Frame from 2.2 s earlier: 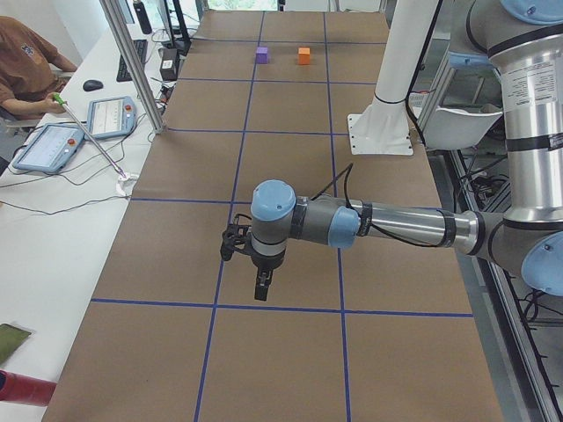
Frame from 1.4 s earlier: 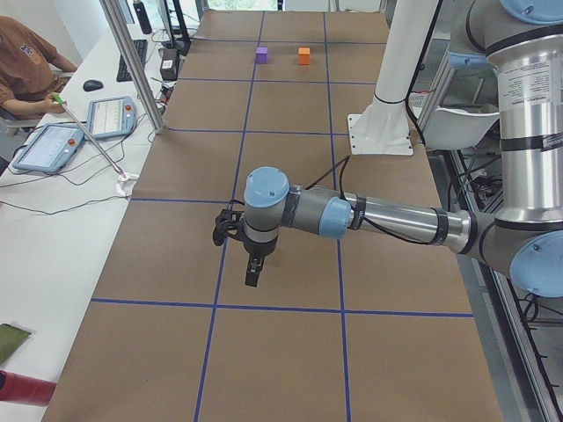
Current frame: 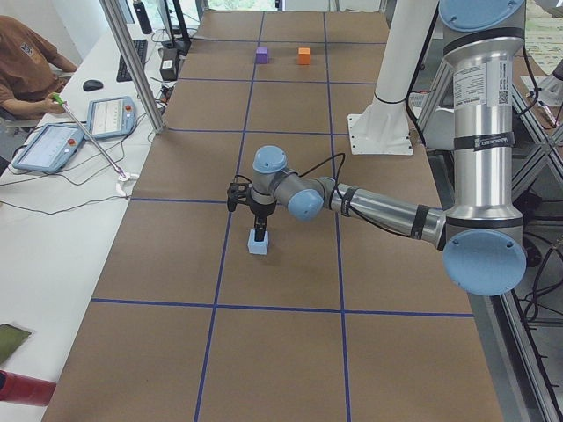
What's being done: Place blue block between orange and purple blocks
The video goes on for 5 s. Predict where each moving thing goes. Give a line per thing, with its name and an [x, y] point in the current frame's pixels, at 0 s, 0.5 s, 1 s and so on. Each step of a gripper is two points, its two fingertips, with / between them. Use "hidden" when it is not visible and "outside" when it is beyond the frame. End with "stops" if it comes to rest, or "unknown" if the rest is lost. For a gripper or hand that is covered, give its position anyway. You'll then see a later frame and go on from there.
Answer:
light blue block: [258, 243] [258, 243] [258, 243] [258, 242] [260, 230] [259, 182] [257, 135] [258, 111] [263, 118] [267, 126] [269, 127]
robot's left gripper: [258, 240]/[260, 218] [260, 245]/[262, 224] [257, 254]/[261, 234] [257, 256]/[260, 238] [260, 244]/[262, 231] [253, 198]/[254, 186] [251, 137]/[251, 127] [261, 116]/[260, 107] [264, 128]/[263, 120] [268, 133]/[268, 125] [271, 131]/[270, 117]
robot's right gripper: [276, 9]/[276, 4] [276, 11]/[276, 6] [275, 14]/[275, 9] [275, 15]/[275, 9] [275, 15]/[276, 10] [270, 18]/[271, 13] [269, 19]/[269, 14] [265, 19]/[265, 13] [260, 8]/[261, 3] outside outside

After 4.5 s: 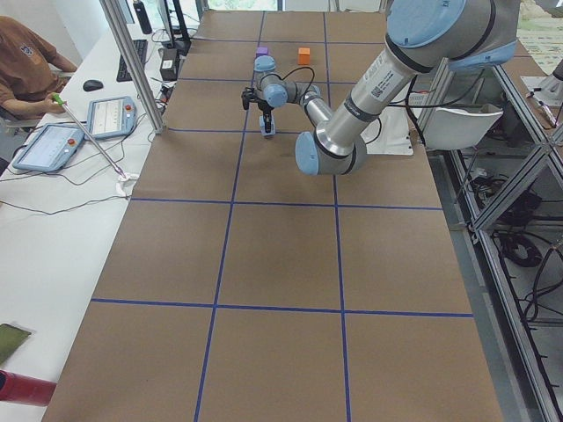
light blue block: [267, 126] [269, 127] [270, 127] hidden hidden hidden hidden hidden hidden [270, 120] [269, 92]
robot's left gripper: [268, 133]/[268, 125] [271, 131]/[270, 117] [259, 120]/[258, 105] [258, 151]/[258, 133] [260, 189]/[263, 169] [254, 222]/[255, 199] [247, 236]/[250, 212] [245, 241]/[248, 217] [243, 240]/[246, 216] [241, 238]/[244, 215] [231, 259]/[240, 234]
robot's right gripper: outside outside [255, 6]/[259, 2] [266, 38]/[269, 31] [266, 83]/[268, 72] [264, 112]/[266, 100] [269, 125]/[268, 113] [271, 131]/[270, 118] [271, 133]/[270, 122] [270, 127]/[269, 119] [267, 91]/[267, 85]

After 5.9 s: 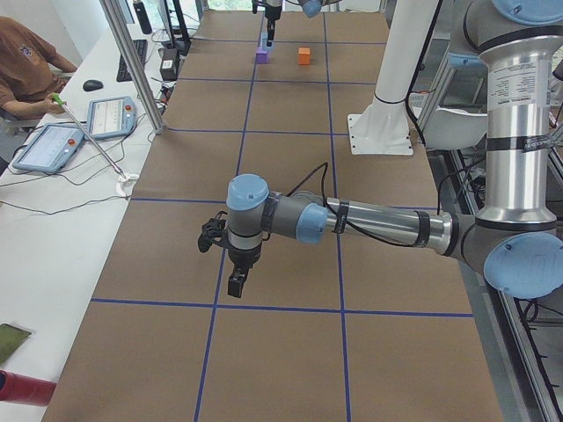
light blue block: [267, 41] [272, 45] [277, 49] [281, 53] stops
robot's left gripper: [237, 295]/[248, 268] [237, 296]/[249, 269] [236, 295]/[247, 268] [236, 296]/[248, 269] [237, 297]/[248, 270] [237, 299]/[248, 272] [236, 300]/[247, 273] [238, 301]/[248, 274] [242, 306]/[255, 279] [258, 314]/[270, 285] [263, 318]/[274, 288]
robot's right gripper: [268, 47]/[267, 42] [271, 49]/[271, 44] [277, 52]/[278, 47] [282, 58]/[283, 52] [284, 59]/[284, 53] [283, 59]/[284, 50] [279, 48]/[280, 39] [275, 24]/[274, 15] [283, 7]/[281, 2] stops

